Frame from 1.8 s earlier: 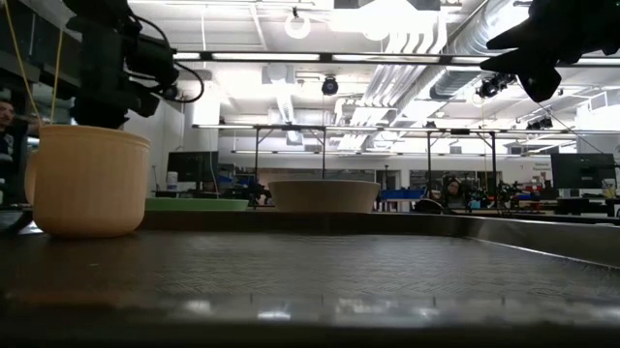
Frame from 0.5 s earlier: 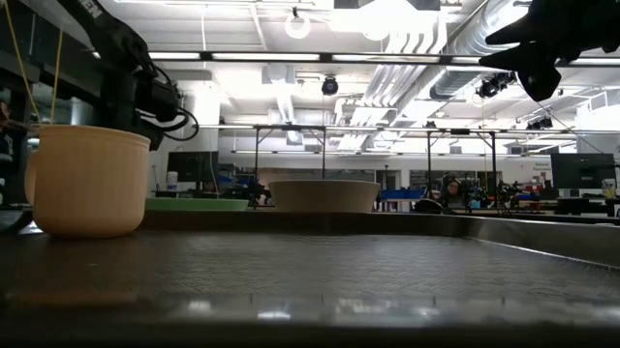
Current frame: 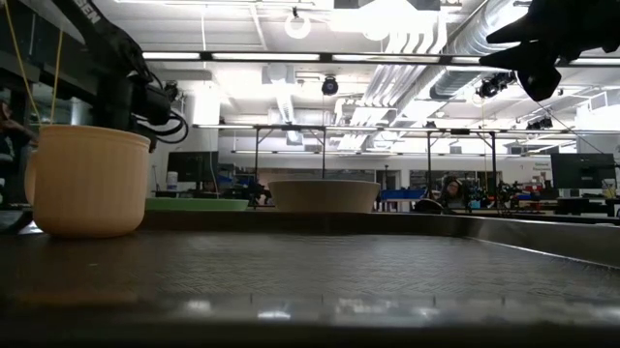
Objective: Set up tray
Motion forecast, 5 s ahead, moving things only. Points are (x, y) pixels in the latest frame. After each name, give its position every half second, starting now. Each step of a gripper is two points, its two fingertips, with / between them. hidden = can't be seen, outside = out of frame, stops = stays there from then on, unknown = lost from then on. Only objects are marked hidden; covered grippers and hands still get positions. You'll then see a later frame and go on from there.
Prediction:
green plate: (184, 206) (184, 206) (184, 206) (182, 203) (176, 192) (180, 203) (184, 201) (188, 199) (189, 185) (188, 153) (187, 120)
robot's left gripper: (95, 186)/(102, 186) (100, 187)/(108, 186) (100, 196)/(107, 196) (104, 205)/(111, 205) (103, 211)/(107, 211) (114, 202)/(114, 202) (121, 198)/(121, 198) (128, 192)/(128, 192) (137, 179)/(137, 179) (144, 149)/(144, 149) (146, 117)/(146, 117)

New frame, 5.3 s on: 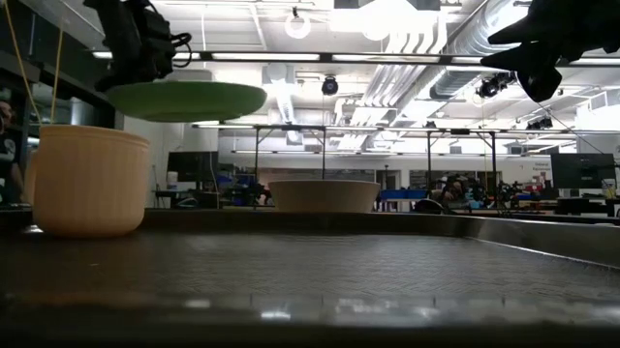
green plate: (186, 101) (196, 84) (206, 68) (216, 52) (230, 37) (243, 22) (258, 16) (268, 19) (255, 30) (229, 66) (204, 102)
robot's left gripper: (143, 106)/(143, 106) (141, 102)/(141, 102) (152, 96)/(152, 96) (177, 86)/(177, 86) (185, 73)/(185, 73) (188, 56)/(188, 56) (199, 51)/(199, 51) (186, 53)/(186, 53) (169, 78)/(169, 78) (166, 120)/(166, 120) (153, 125)/(153, 125)

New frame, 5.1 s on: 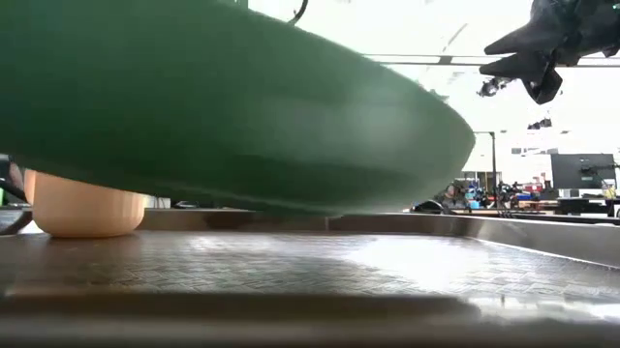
green plate: (199, 109) (179, 186) (181, 205) (182, 209) (182, 215) (182, 215) (188, 203) (190, 198) stops
robot's left gripper: (147, 125)/(147, 125) (142, 138)/(142, 138) (142, 159)/(142, 159) (143, 158)/(144, 157) (145, 159)/(147, 158) (143, 160)/(147, 157) (144, 160)/(148, 157) (170, 136)/(175, 132) (285, 48)/(290, 39) (303, 63)/(309, 56) (303, 79)/(309, 74)

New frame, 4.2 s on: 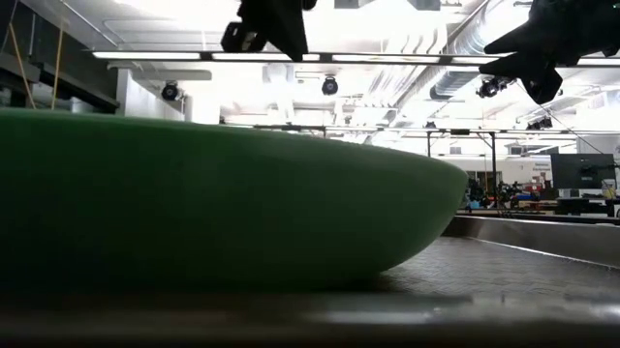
robot's left gripper: (299, 51)/(304, 44) (304, 68)/(309, 62) (302, 86)/(307, 81) (298, 98)/(302, 94) (296, 101)/(300, 98) (294, 104)/(301, 97) (297, 104)/(309, 92) (276, 138)/(293, 128) (269, 157)/(288, 149) (262, 176)/(281, 171) (271, 190)/(289, 185)

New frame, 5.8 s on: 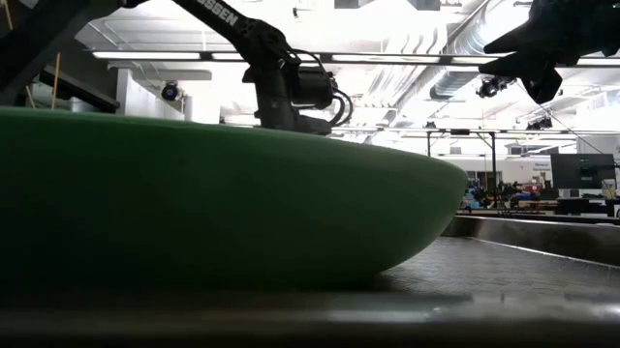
beige bowl: hidden hidden hidden hidden hidden (327, 133) (322, 115) (316, 97) (310, 79) (303, 62) (266, 46)
robot's left gripper: (279, 191)/(298, 185) (280, 190)/(294, 186) (286, 188)/(289, 188) (287, 188)/(288, 188) (297, 170)/(297, 170) (295, 128)/(295, 128) (294, 116)/(294, 116) (289, 107)/(289, 107) (281, 90)/(281, 90) (279, 80)/(279, 80) (266, 66)/(266, 66)
robot's right gripper: (482, 52)/(480, 67) (482, 52)/(480, 67) (482, 52)/(480, 67) (483, 51)/(480, 66) (483, 51)/(480, 66) (484, 50)/(481, 65) (484, 50)/(481, 65) (491, 56)/(486, 70) (496, 60)/(489, 74) stops

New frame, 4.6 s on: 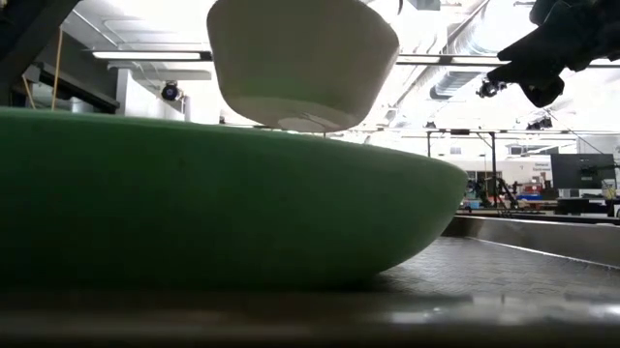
beige bowl: (301, 59) (258, 43) (207, 25) (191, 19) (197, 28) (208, 40) (184, 76) (175, 88) (171, 87) (155, 115) (159, 123)
robot's left gripper: (279, 79)/(279, 79) (261, 61)/(261, 61) (239, 35)/(239, 35) (235, 23)/(235, 23) (245, 34)/(245, 34) (252, 48)/(252, 48) (243, 80)/(243, 80) (247, 88)/(247, 88) (249, 89)/(249, 89) (229, 121)/(229, 121) (235, 136)/(235, 136)

